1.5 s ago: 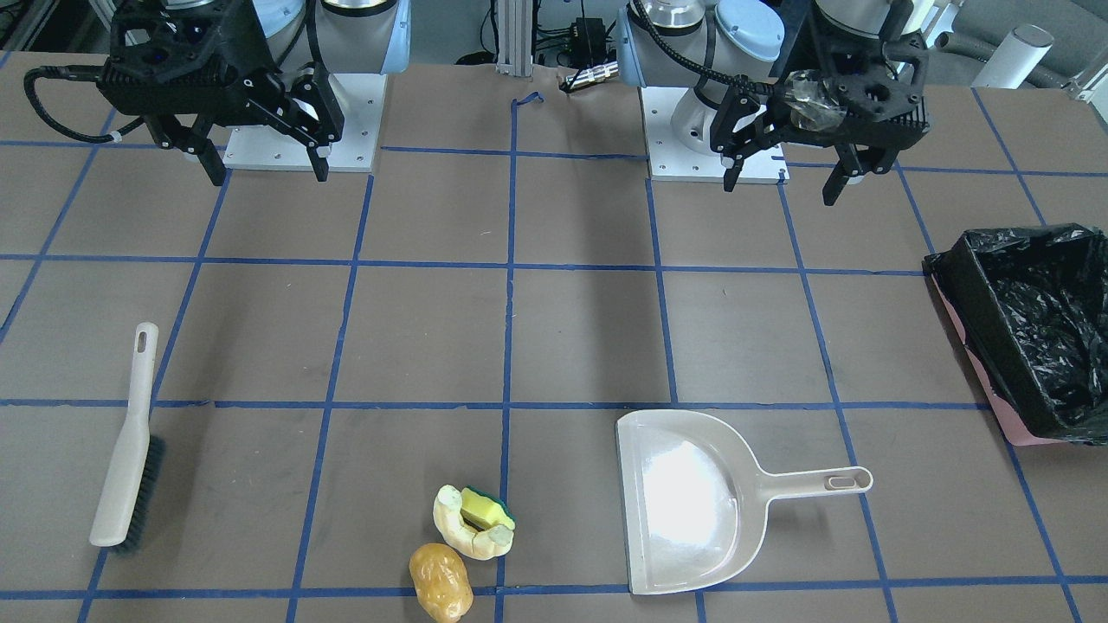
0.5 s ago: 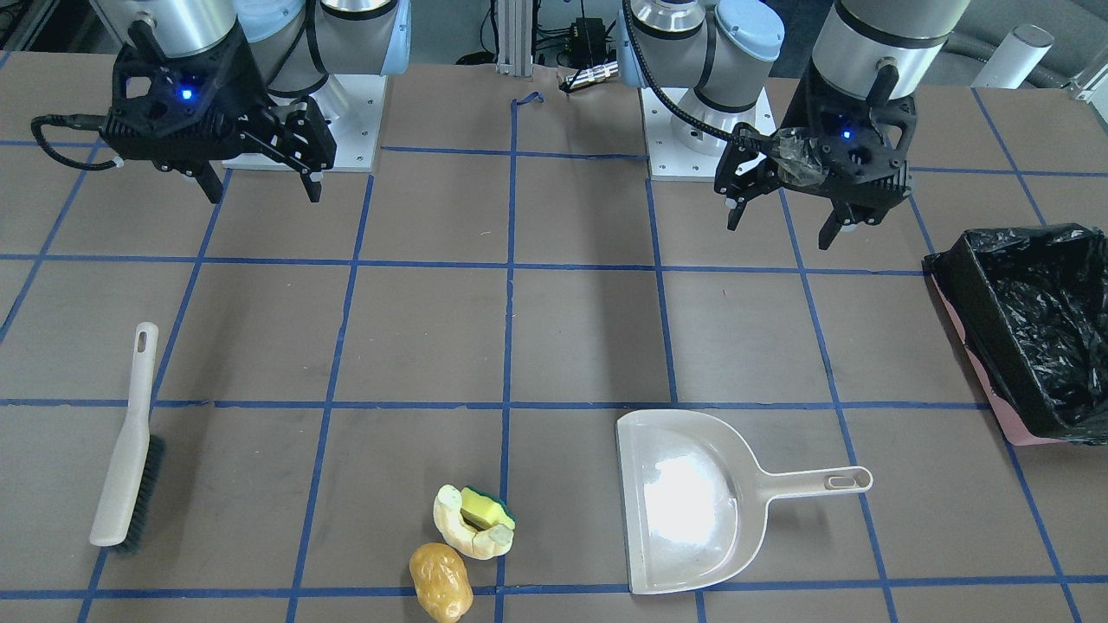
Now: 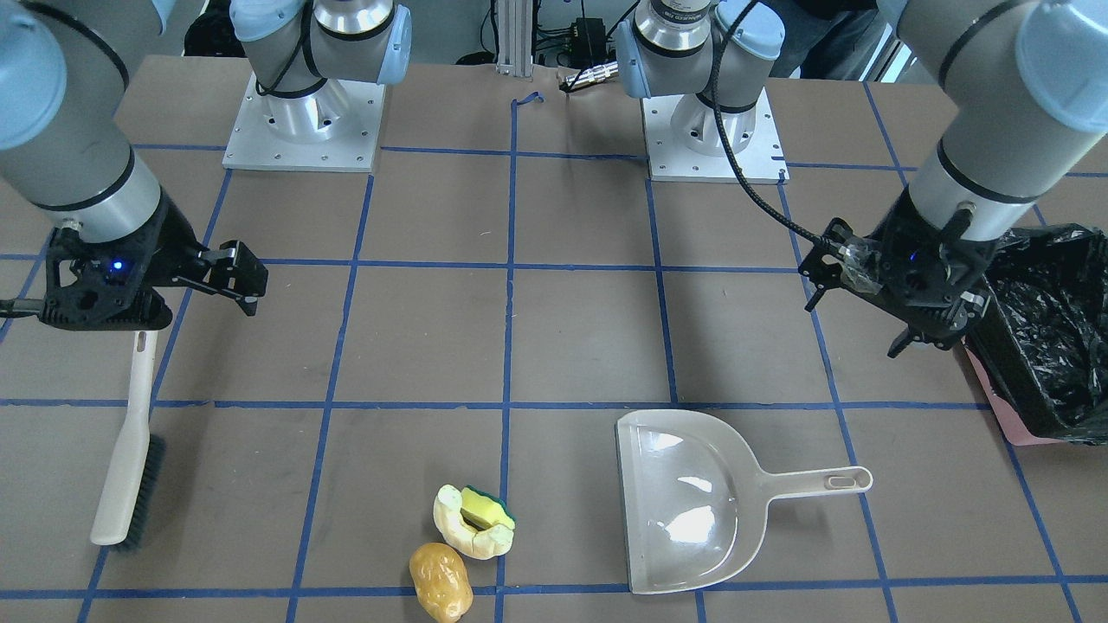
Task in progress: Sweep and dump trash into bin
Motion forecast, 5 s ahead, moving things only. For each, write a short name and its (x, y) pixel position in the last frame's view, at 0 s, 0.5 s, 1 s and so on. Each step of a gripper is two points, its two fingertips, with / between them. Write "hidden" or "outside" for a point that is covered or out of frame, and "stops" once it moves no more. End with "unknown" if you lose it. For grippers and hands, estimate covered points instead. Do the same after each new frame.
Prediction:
white hand brush: (128, 445) (128, 445) (128, 445) (128, 445) (128, 445) (131, 447) (157, 474) (218, 527) (294, 576) (354, 542) (414, 507)
orange-brown potato: (440, 581) (440, 581) (440, 581) (440, 581) (440, 581) (440, 581) (440, 581) (440, 581) (440, 581) (451, 581) (462, 580)
robot's left gripper: (884, 351)/(810, 309) (888, 468)/(840, 405) (858, 517)/(834, 450) (840, 516)/(819, 450) (826, 505)/(809, 442) (815, 499)/(802, 450) (802, 486)/(796, 462) (802, 489)/(796, 465) (801, 491)/(795, 466) stops
robot's right gripper: (250, 306)/(166, 307) (187, 360)/(113, 363) (176, 355)/(111, 361) (182, 350)/(124, 356) (174, 352)/(139, 356) (166, 353)/(146, 355) (160, 363)/(138, 364) (231, 418)/(207, 423) (321, 442)/(299, 445) (394, 419)/(374, 420) (428, 398)/(408, 398)

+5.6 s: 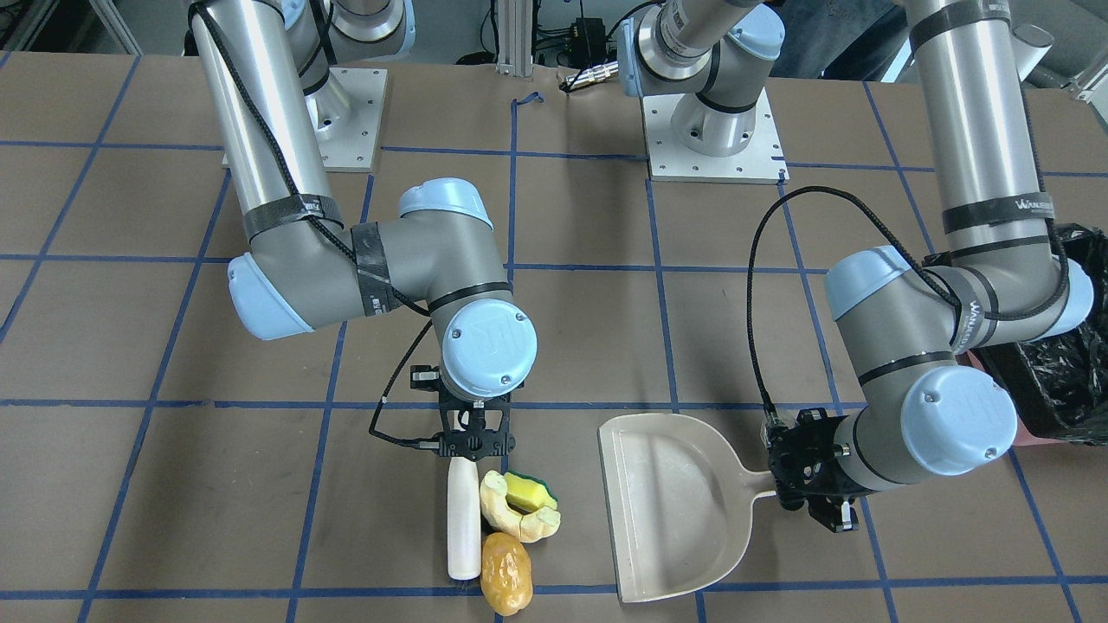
white hand brush: (464, 485) (505, 478) (559, 467) (601, 447) (630, 420) (574, 471) (506, 532) (491, 553) (548, 519) (605, 484) (605, 466)
orange-brown potato: (505, 573) (545, 576) (574, 583) (587, 587) (587, 587) (587, 587) (587, 587) (599, 583) (628, 573) (657, 563) (661, 561)
yellow-green sponge: (528, 495) (567, 492) (616, 504) (661, 509) (702, 507) (706, 508) (706, 510) (706, 510) (704, 510) (703, 510) (698, 499)
pale curved pastry: (516, 510) (554, 509) (599, 509) (636, 506) (667, 501) stops
robot's right gripper: (471, 383)/(452, 383) (509, 377)/(490, 377) (565, 369)/(547, 370) (620, 342)/(602, 343) (641, 320)/(623, 320) (541, 344)/(520, 345) (456, 420)/(435, 423) (476, 446)/(456, 450) (542, 416)/(523, 418) (605, 380)/(587, 381) (654, 355)/(635, 355)

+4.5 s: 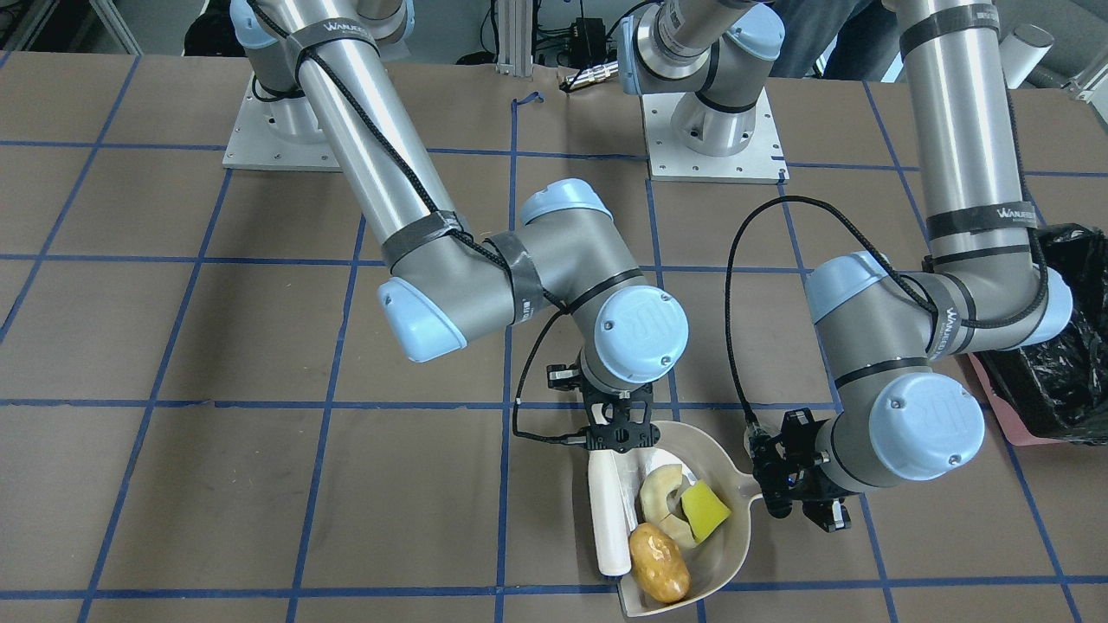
white hand brush: (608, 483) (605, 465) (602, 448) (541, 441) (430, 443) (242, 439) (141, 440) (130, 447) (118, 455) stops
white dustpan: (696, 512) (696, 512) (696, 512) (694, 513) (690, 514) (744, 492) (826, 445) (926, 380) (1027, 315) (1091, 280) (1106, 283)
orange-brown potato: (658, 562) (661, 561) (664, 560) (664, 560) (662, 561) (720, 538) (807, 489) (914, 417) (1022, 345) (1090, 307) (1106, 307)
yellow-green sponge: (703, 510) (698, 499) (693, 487) (689, 482) (684, 483) (739, 463) (824, 421) (930, 362) (1036, 303) hidden hidden
pale curved pastry: (665, 504) (666, 498) (668, 492) (666, 490) (662, 491) (713, 469) (794, 425) (898, 363) (1001, 301) (1078, 268) (1106, 265)
robot's left gripper: (788, 491)/(780, 467) (788, 491)/(780, 467) (788, 491)/(780, 467) (787, 491)/(779, 467) (785, 495)/(777, 470) (835, 487)/(827, 461) (934, 452)/(927, 426) (1064, 395)/(1057, 371) outside outside outside
robot's right gripper: (608, 378)/(590, 379) (655, 354)/(637, 354) (634, 343)/(616, 342) (548, 339)/(528, 337) (392, 326)/(371, 323) (243, 333)/(221, 331) (161, 345)/(140, 345) (147, 366)/(126, 366) (153, 368)/(133, 368) stops

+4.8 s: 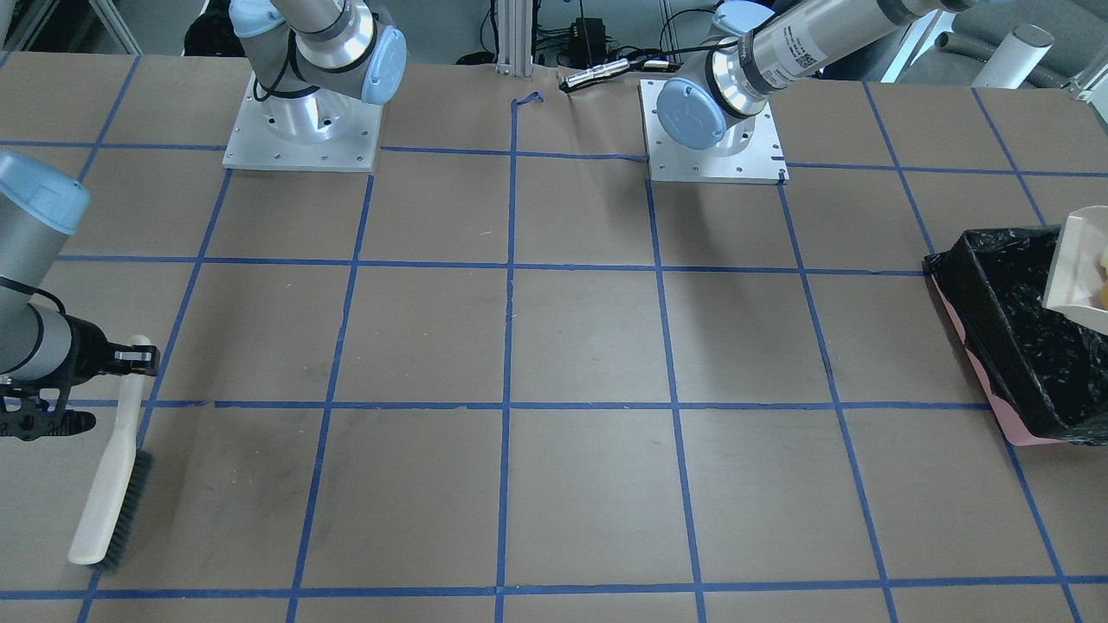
white dustpan: (1106, 277) (1106, 292) (1106, 308) (1106, 323) (1106, 314) (1106, 303) (1106, 293) (1106, 292) (1100, 299) (1077, 325) (1017, 383)
orange-brown potato: (1106, 305) (1105, 311) (1102, 318) (1099, 325) (1091, 312) (1082, 298) (1055, 291) (1026, 298) (1006, 303) hidden hidden
pale curved pastry: (1106, 265) hidden hidden hidden hidden (1106, 281) (1077, 271) (1036, 274) (1009, 275) stops
robot's right gripper: (154, 369)/(130, 369) (158, 370)/(116, 370) (124, 328)/(45, 327) (106, 235)/(6, 232) (214, 209)/(114, 202) (281, 199)/(178, 193) (312, 203)/(216, 204) (314, 193)/(218, 195) (314, 192)/(218, 194) (301, 183)/(201, 185) (300, 177)/(199, 178)

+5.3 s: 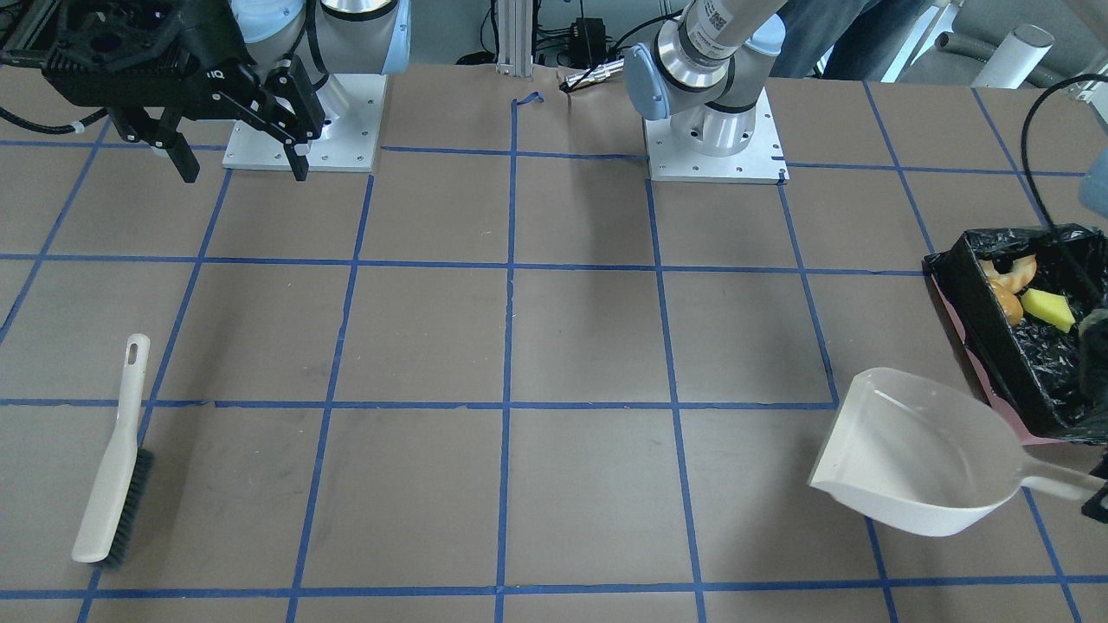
white dustpan: (938, 455) (812, 529) (768, 519) (734, 500) (721, 487) stops
robot's left gripper: (1090, 517)/(1089, 493) (946, 571)/(940, 543) (842, 552)/(833, 524) (828, 510)/(825, 484) (826, 502)/(824, 477) (817, 498)/(816, 473) (824, 524)/(813, 469) (805, 509)/(782, 449) (782, 406)/(751, 353) (798, 279)/(749, 238) (819, 233)/(754, 212)

